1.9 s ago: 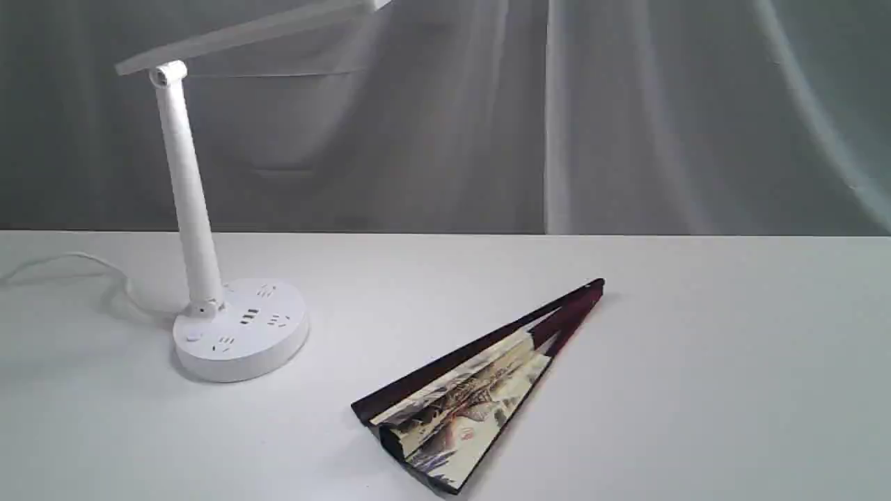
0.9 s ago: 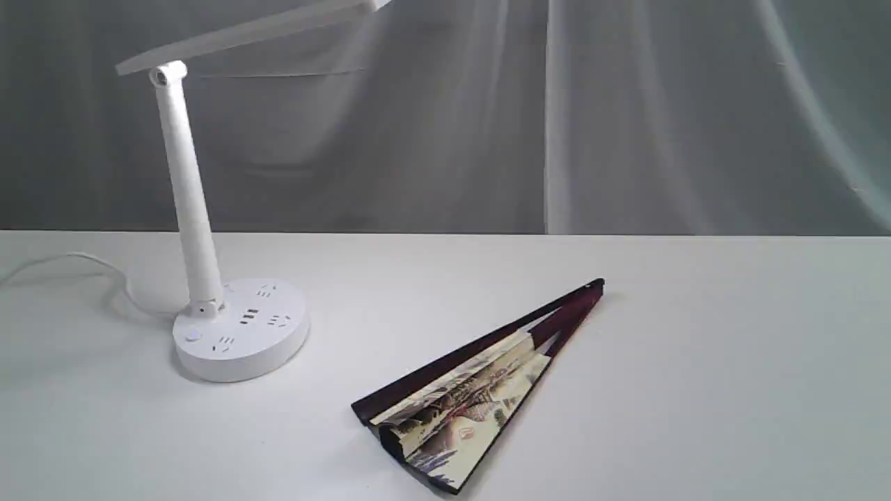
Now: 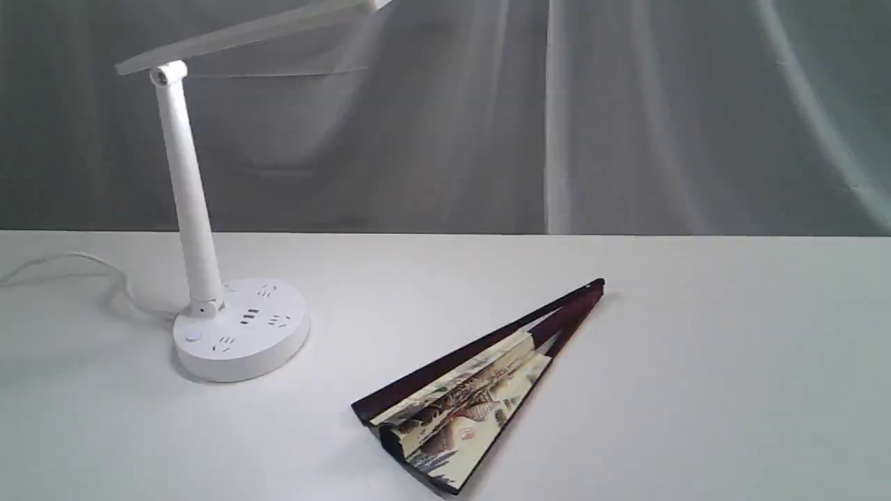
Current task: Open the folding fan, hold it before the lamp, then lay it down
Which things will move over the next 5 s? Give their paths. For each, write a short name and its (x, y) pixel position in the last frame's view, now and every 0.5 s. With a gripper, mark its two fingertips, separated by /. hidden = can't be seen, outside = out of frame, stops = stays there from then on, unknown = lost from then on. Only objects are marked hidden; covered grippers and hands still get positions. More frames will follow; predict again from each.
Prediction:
robot's left gripper: outside outside outside outside outside outside (47, 434)/(57, 435) (157, 455)/(165, 455) (214, 492)/(222, 491) outside/(275, 499) (280, 490)/(287, 488)
robot's right gripper: outside outside outside outside outside (855, 306)/(885, 310) (716, 365)/(763, 364) (651, 342)/(693, 341) (598, 299)/(653, 298) (532, 322)/(574, 313) (506, 297)/(554, 281)

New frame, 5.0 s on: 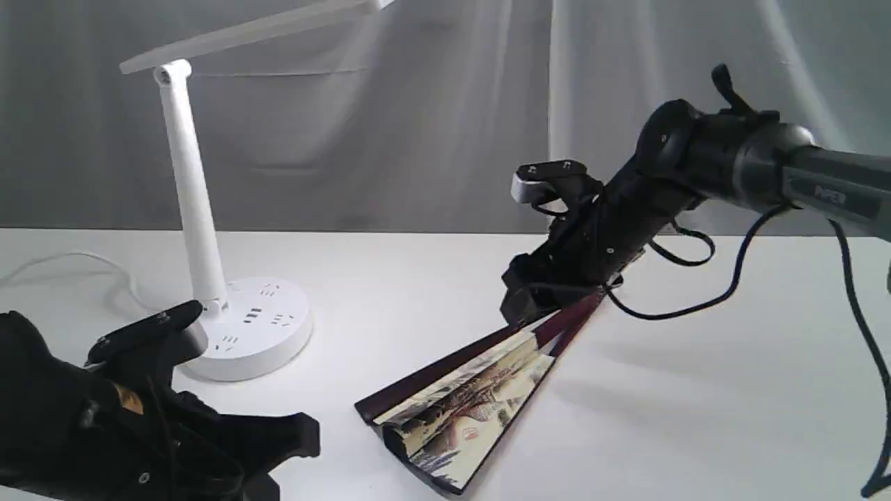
painted folding fan: (471, 391) (471, 391) (471, 391) (471, 391) (483, 379) (500, 373) (506, 382) stops
robot's left gripper: (280, 490)/(287, 488) (281, 492)/(288, 490) (281, 489)/(288, 487) (284, 470)/(290, 468) (284, 467)/(291, 465) (284, 467)/(291, 465) (284, 467)/(291, 465) (288, 470)/(295, 467) stops
robot's right gripper: (506, 297)/(554, 281) (495, 316)/(533, 293) (476, 307)/(500, 270) (473, 352)/(483, 309) (497, 368)/(505, 324) (497, 348)/(538, 325) (480, 342)/(528, 333) (520, 285)/(569, 274) (587, 313)/(617, 280) (626, 334)/(635, 287) (648, 349)/(659, 303)

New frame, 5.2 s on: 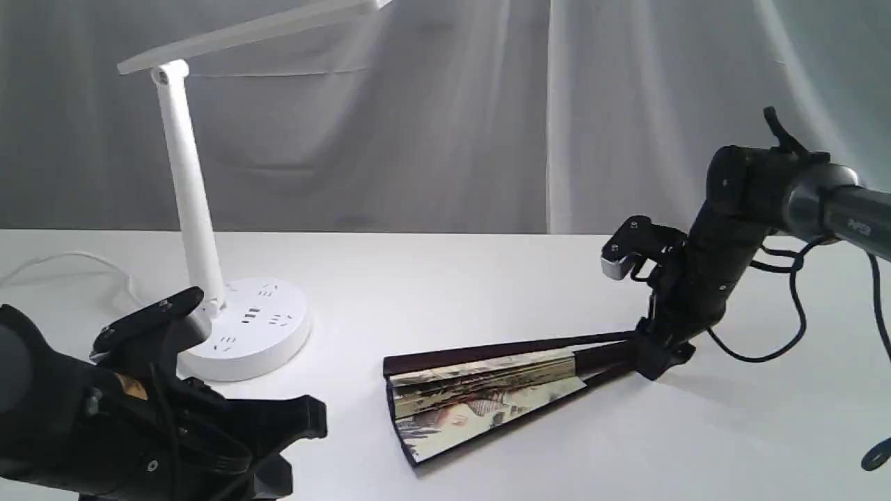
painted folding fan: (505, 385) (498, 372) (491, 359) (487, 351) stops
robot's left gripper: (292, 470)/(299, 468) (292, 477)/(299, 475) (290, 495)/(297, 493) outside/(296, 500) (291, 478)/(298, 477) (297, 471)/(303, 469) stops
robot's right gripper: (640, 350)/(665, 312) (614, 359)/(657, 341) (606, 346)/(662, 347) (581, 332)/(637, 330) (560, 327)/(597, 303) (526, 330)/(563, 311) (543, 321)/(582, 307) (571, 316)/(607, 320) (561, 324)/(593, 329) (558, 329)/(584, 335) (567, 334)/(574, 336)

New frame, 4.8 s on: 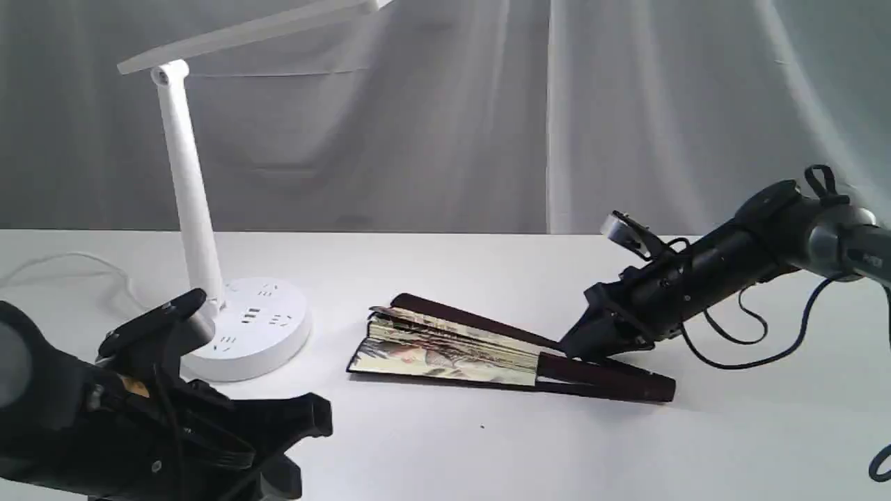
painted folding fan: (487, 354) (491, 347) (491, 342) (478, 325) (465, 308) (458, 299) (455, 256) (459, 236) (459, 234) (461, 232) (470, 226)
robot's left gripper: (301, 473)/(308, 471) (301, 474)/(308, 472) (301, 476)/(308, 473) (303, 415)/(340, 389) (288, 355)/(323, 319) (296, 357)/(322, 311) (345, 338)/(359, 302) (355, 287)/(375, 228) (394, 292)/(411, 237) (391, 267)/(408, 216) (401, 292)/(415, 246)
robot's right gripper: (563, 331)/(579, 334) (563, 338)/(576, 342) (561, 336)/(567, 338) (552, 275)/(558, 278) (539, 277)/(544, 282) (536, 272)/(538, 276) (534, 226)/(535, 230) (535, 211)/(536, 215) stops

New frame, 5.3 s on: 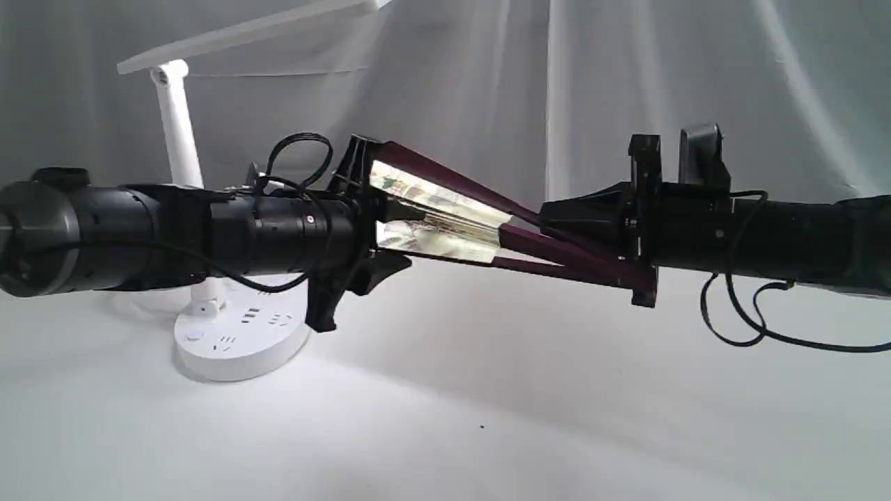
painted folding fan: (476, 223) (484, 227) (489, 231) (491, 239) (498, 250) (514, 265) (525, 289) (520, 312) (519, 310) (517, 302) (506, 288)
robot's left gripper: (410, 249)/(422, 202) (424, 248)/(428, 234) (428, 241)/(431, 232) (432, 238)/(434, 232) (431, 230)/(433, 224) (469, 240)/(469, 238) (491, 259)/(492, 257) (493, 301)/(494, 299) (494, 307)/(495, 305) (484, 279)/(485, 277) (480, 269)/(481, 268)
robot's right gripper: (536, 207)/(537, 212) (536, 211)/(537, 215) (535, 219)/(536, 223) (534, 231)/(535, 235) (532, 236)/(533, 241) (531, 219)/(537, 243) (529, 210)/(539, 250) (529, 212)/(539, 249) (532, 231)/(535, 241) (538, 196)/(539, 201) (540, 195)/(541, 201)

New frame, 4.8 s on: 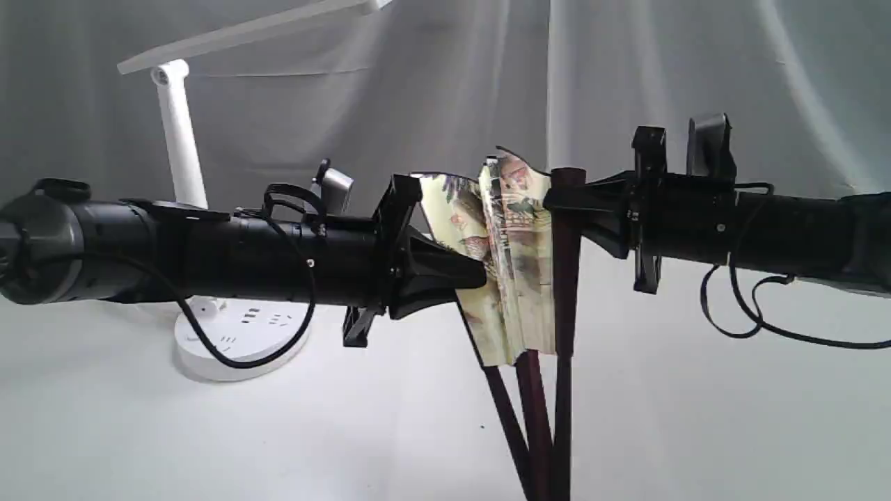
painted folding fan: (510, 289) (501, 286) (479, 253) (487, 228) (500, 218) (492, 213) (480, 210) (465, 209) (445, 210) (425, 210) (414, 208)
robot's left gripper: (483, 269)/(484, 267) (466, 264)/(467, 263) (397, 236)/(398, 234) (375, 218)/(376, 216) (372, 217)/(373, 215) (341, 214)/(341, 211) (319, 220)/(320, 217) (302, 233)/(302, 230) (273, 242)/(274, 239) (258, 242)/(259, 239) (245, 249)/(246, 246)
robot's right gripper: (539, 195)/(540, 200) (545, 197)/(546, 202) (587, 191)/(589, 197) (659, 176)/(660, 183) (691, 171)/(692, 178) (714, 167)/(714, 174) (721, 170)/(721, 178) (724, 170)/(724, 178) (723, 174)/(723, 182) (721, 174)/(721, 183) (727, 177)/(727, 186)

